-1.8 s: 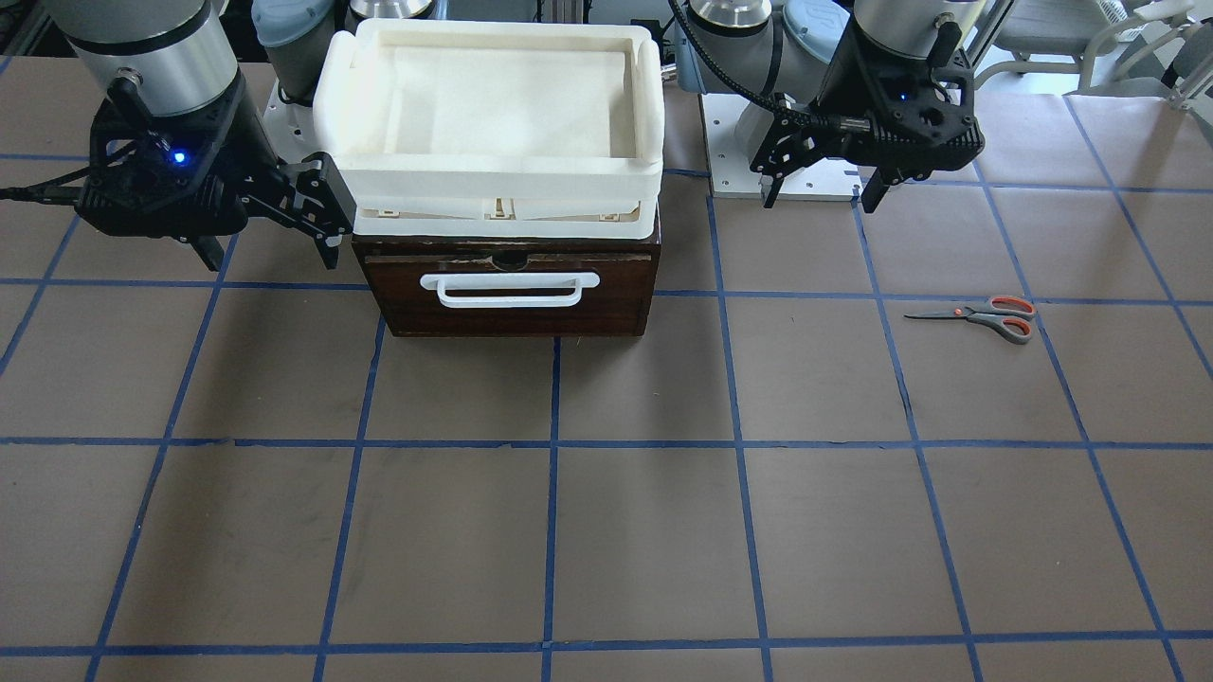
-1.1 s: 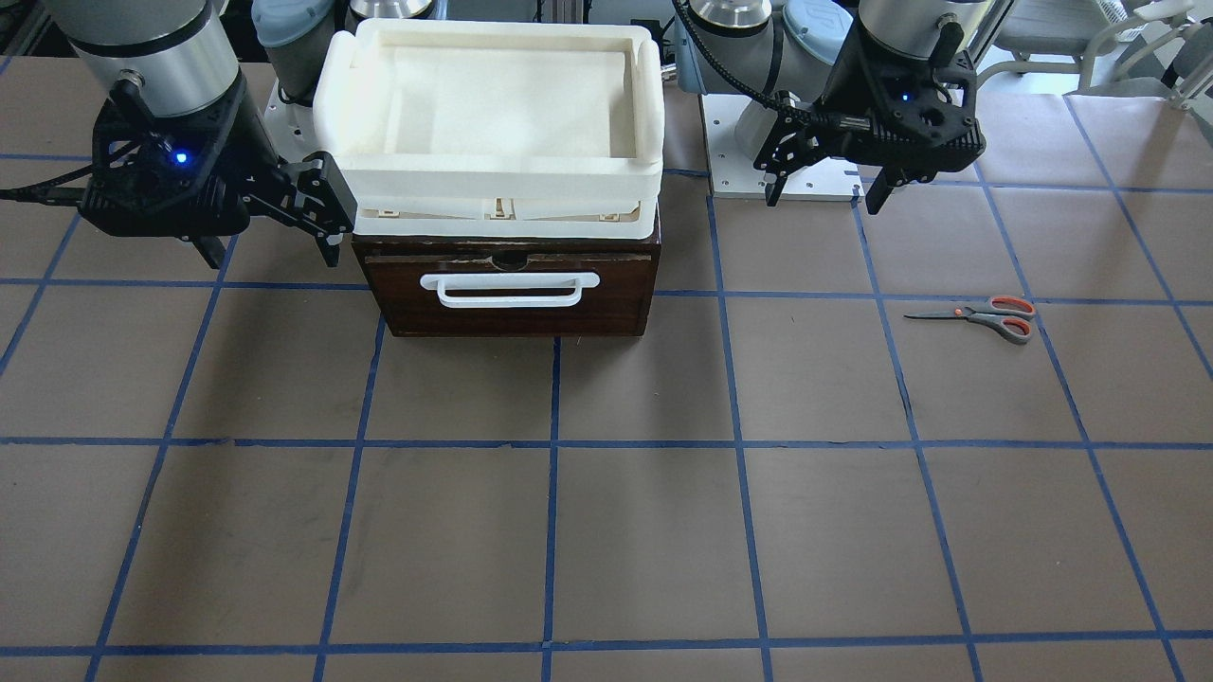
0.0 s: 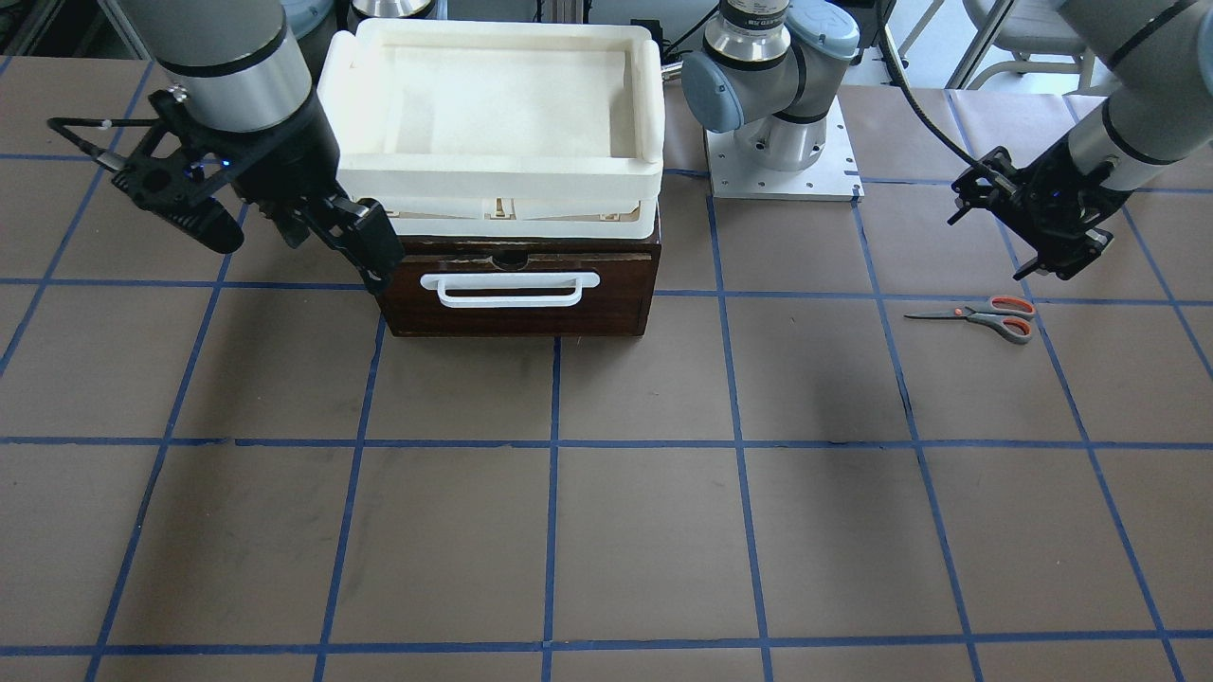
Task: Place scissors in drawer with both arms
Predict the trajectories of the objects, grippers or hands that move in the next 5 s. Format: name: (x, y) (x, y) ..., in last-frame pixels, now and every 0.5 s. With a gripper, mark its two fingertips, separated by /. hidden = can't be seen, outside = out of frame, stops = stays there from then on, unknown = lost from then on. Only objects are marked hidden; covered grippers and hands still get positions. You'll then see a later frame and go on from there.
robot's left gripper: (1011, 272)/(951, 223) (1035, 284)/(991, 230) (1015, 291)/(983, 236) (1014, 306)/(997, 248) (1004, 312)/(995, 256) (989, 322)/(979, 269) (991, 328)/(980, 277) (994, 340)/(982, 289) (987, 342)/(976, 292) stops
robot's right gripper: (378, 288)/(303, 245) (477, 319)/(431, 256) (505, 347)/(473, 277) (523, 363)/(492, 294) stops

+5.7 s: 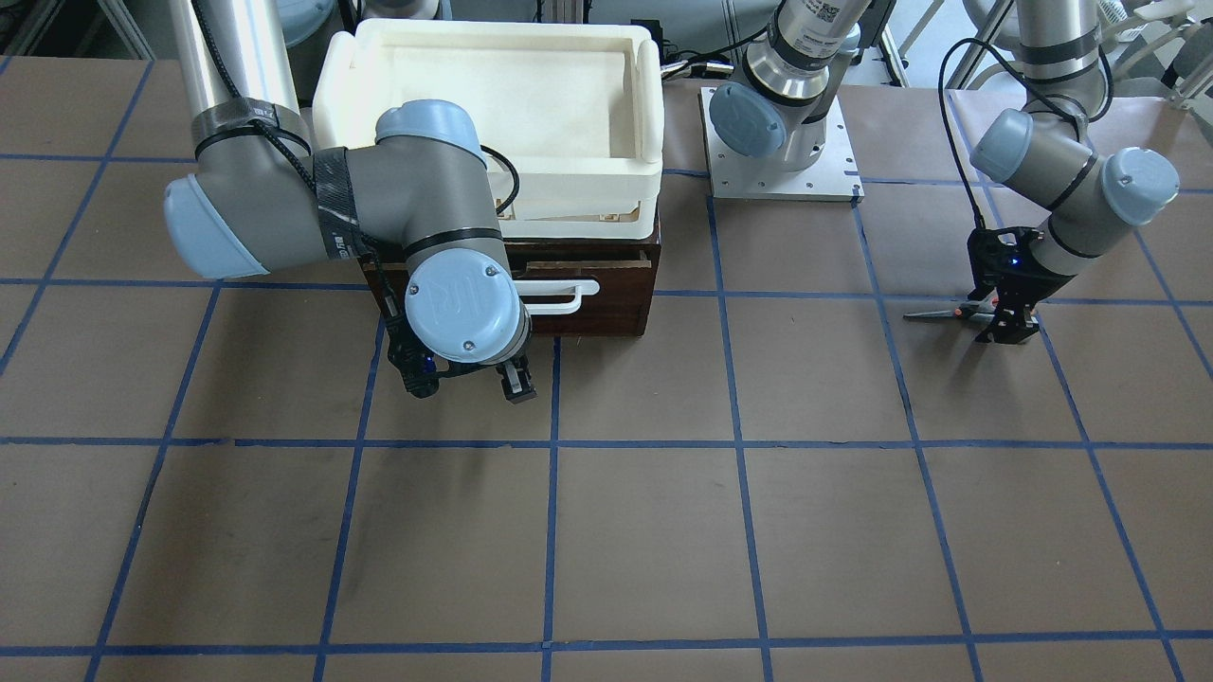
orange-handled scissors: (982, 316) (982, 317) (982, 318) (1003, 318) (1044, 318) (1043, 333) (1036, 351) (933, 355) (893, 340) (873, 320) (852, 301)
wooden drawer with white handle: (508, 273) (507, 276) (506, 279) (505, 282) (504, 285) (504, 289) (504, 293) (503, 301) (502, 307) stops
robot's left gripper: (978, 339)/(970, 301) (976, 336)/(969, 302) (976, 331)/(971, 308) (984, 329)/(980, 311) (1032, 326)/(1027, 307) (1091, 341)/(1082, 318) (1052, 366)/(1037, 340) (936, 371)/(919, 344) (874, 356)/(858, 329) (855, 325)/(839, 299) (855, 308)/(839, 282)
robot's right gripper: (519, 372)/(497, 304) (521, 382)/(499, 314) (521, 389)/(499, 321) (520, 395)/(497, 326) (519, 403)/(495, 334) (520, 410)/(494, 341) (518, 420)/(493, 351) (514, 431)/(487, 362) (514, 443)/(486, 374) (514, 451)/(484, 381) (509, 458)/(478, 389)

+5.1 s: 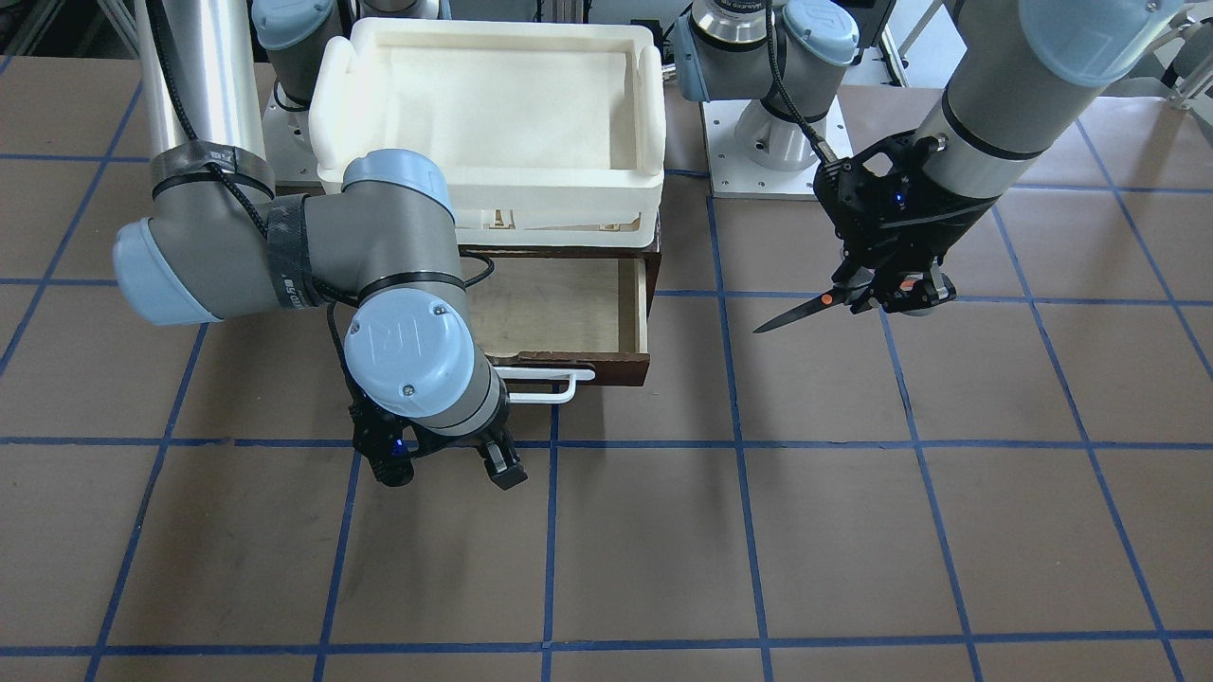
orange-handled scissors: (847, 296) (847, 296) (846, 296) (845, 296) (844, 297) (823, 298) (754, 300) (684, 302) (619, 304) (567, 307) (528, 310)
robot's left gripper: (855, 308)/(839, 281) (855, 307)/(839, 281) (854, 307)/(838, 281) (853, 307)/(837, 281) (853, 308)/(837, 282) (853, 309)/(837, 283) (837, 316)/(822, 290) (724, 319)/(715, 292) (612, 316)/(609, 288) (546, 312)/(544, 286) (526, 323)/(526, 297)
robot's right gripper: (509, 460)/(478, 392) (509, 475)/(478, 406) (508, 484)/(476, 414) (503, 493)/(470, 422) (503, 499)/(468, 429) (494, 482)/(452, 412) (426, 406)/(342, 366) (341, 332)/(229, 323) (289, 298)/(175, 297) stops

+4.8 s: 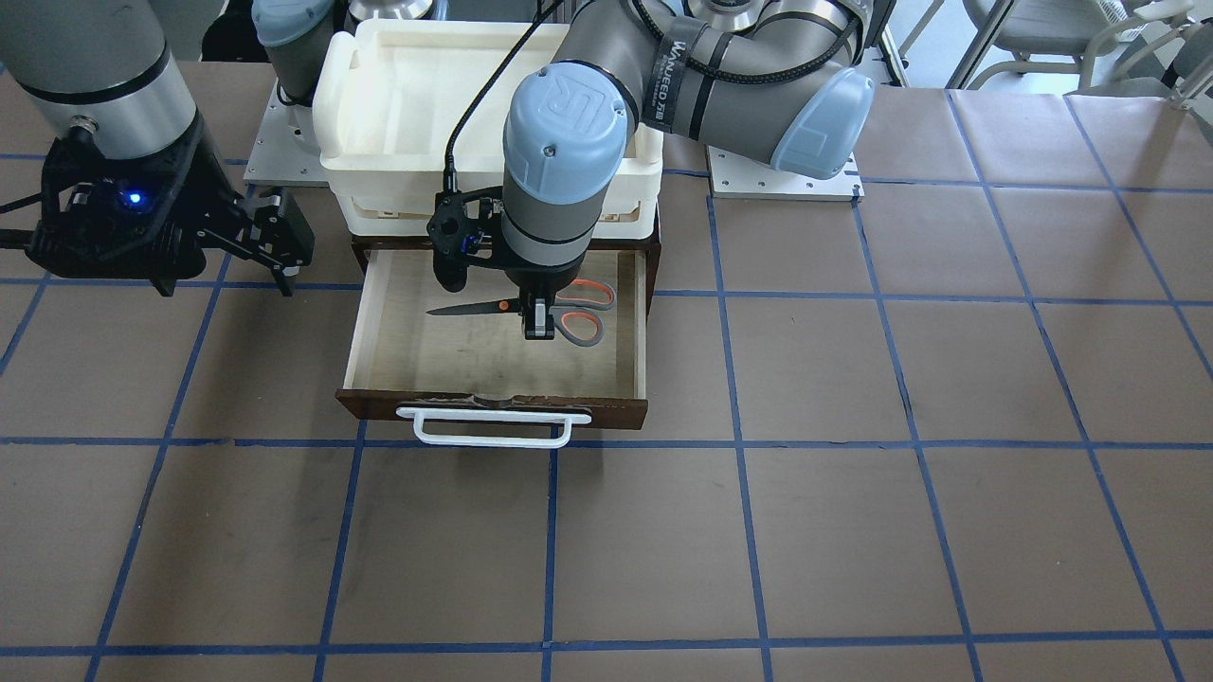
orange-handled scissors: (531, 309) (520, 314) (516, 314) (518, 329) stops
robot's left gripper: (531, 320)/(530, 293) (518, 327)/(518, 301) (512, 323)/(512, 298) (509, 323)/(508, 293) (505, 325)/(503, 260) (545, 307)/(533, 230) (759, 286)/(692, 215) (934, 265)/(830, 238) (927, 193)/(837, 200) (898, 197)/(810, 208) (881, 204)/(792, 214)
robot's right gripper: (286, 291)/(176, 290) (286, 291)/(176, 290) (290, 292)/(181, 289) (299, 285)/(191, 283) (306, 282)/(200, 280) (316, 279)/(211, 278) (325, 275)/(223, 272) (319, 268)/(216, 263) (318, 260)/(213, 255) (318, 258)/(214, 254) (321, 252)/(219, 247)

